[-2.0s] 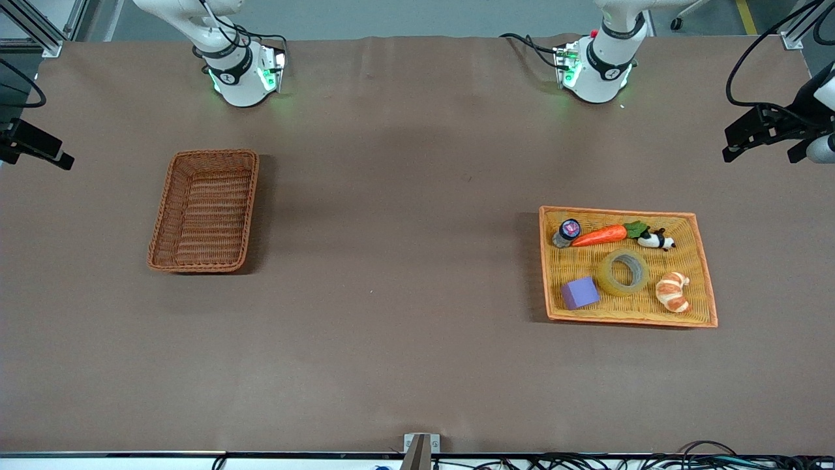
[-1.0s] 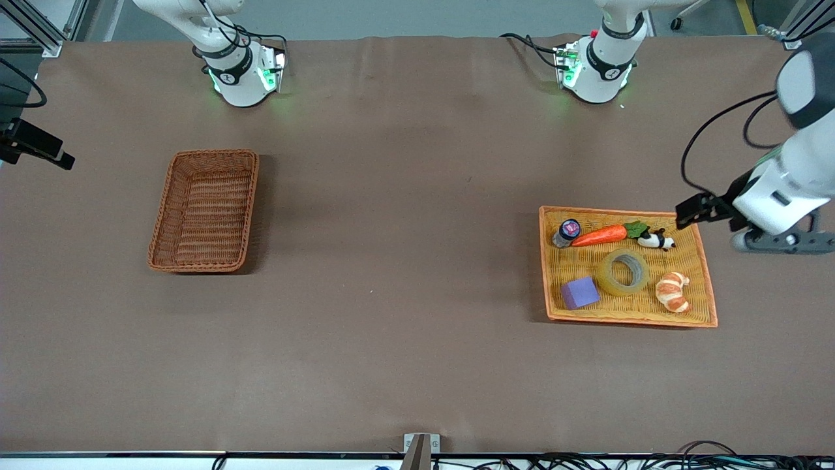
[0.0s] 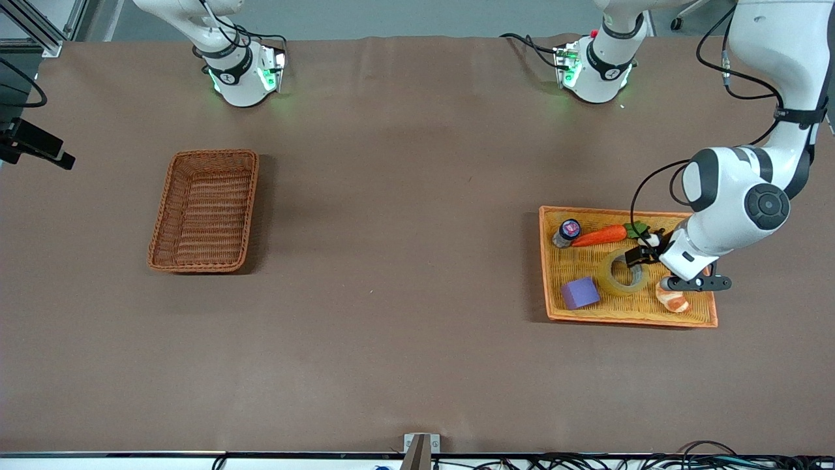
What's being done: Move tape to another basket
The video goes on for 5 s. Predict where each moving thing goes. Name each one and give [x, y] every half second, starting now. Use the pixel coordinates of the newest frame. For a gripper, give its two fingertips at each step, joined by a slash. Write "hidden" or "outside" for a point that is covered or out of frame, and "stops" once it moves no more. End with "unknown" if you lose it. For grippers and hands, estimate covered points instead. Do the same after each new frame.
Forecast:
yellowish tape roll: [622, 273] [623, 273] [623, 275] [578, 255] [469, 245] [425, 243] [400, 243] [385, 243] stops
robot's left gripper: [630, 264]/[666, 264] [628, 272]/[656, 271] [638, 276]/[646, 276] [595, 255]/[603, 254] [482, 241]/[490, 238] [413, 238]/[420, 235] [394, 233]/[402, 230] [411, 258]/[445, 247] [514, 256]/[560, 245] [612, 234]/[665, 227] [681, 198]/[739, 194]
robot's right gripper: [19, 158]/[70, 164] [19, 158]/[70, 164] [19, 158]/[70, 164] [19, 158]/[70, 164] [18, 158]/[69, 164] [18, 158]/[68, 164] [17, 158]/[68, 163] [48, 160]/[100, 162] [207, 186]/[255, 183] [330, 237]/[368, 235] [349, 246]/[384, 242]

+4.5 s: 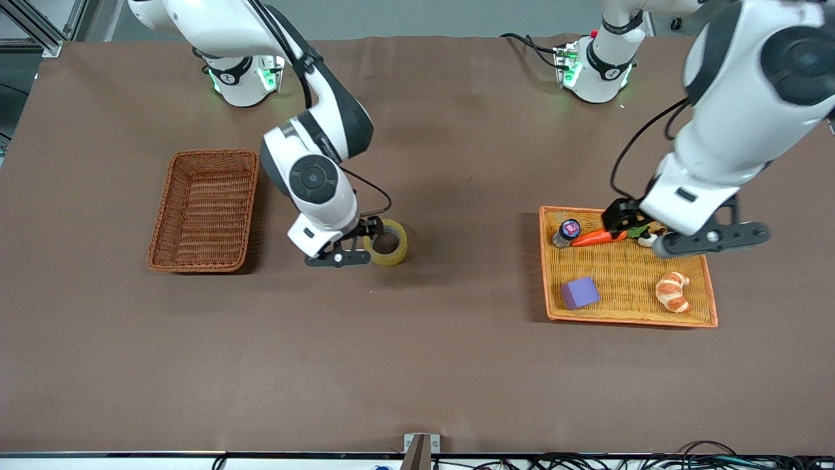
yellowish tape roll: [385, 243] [385, 243] [385, 243] [382, 242] [320, 228] [257, 213] [220, 204] [200, 199] [205, 201] [210, 203] [214, 205]
robot's left gripper: [614, 234]/[668, 227] [682, 198]/[740, 193] [700, 179]/[758, 177] [696, 173]/[753, 172] [693, 168]/[750, 170] [690, 166]/[747, 168] [693, 167]/[749, 169] [694, 167]/[750, 169] [700, 168]/[756, 169] stops
robot's right gripper: [331, 238]/[370, 235] [350, 246]/[384, 242] [355, 241]/[387, 237] [363, 243]/[375, 242] [343, 242]/[351, 242] [233, 216]/[242, 217] [187, 202]/[195, 202] [183, 203]/[191, 202] [191, 205]/[198, 204] [190, 207]/[203, 205] [123, 202]/[161, 199]

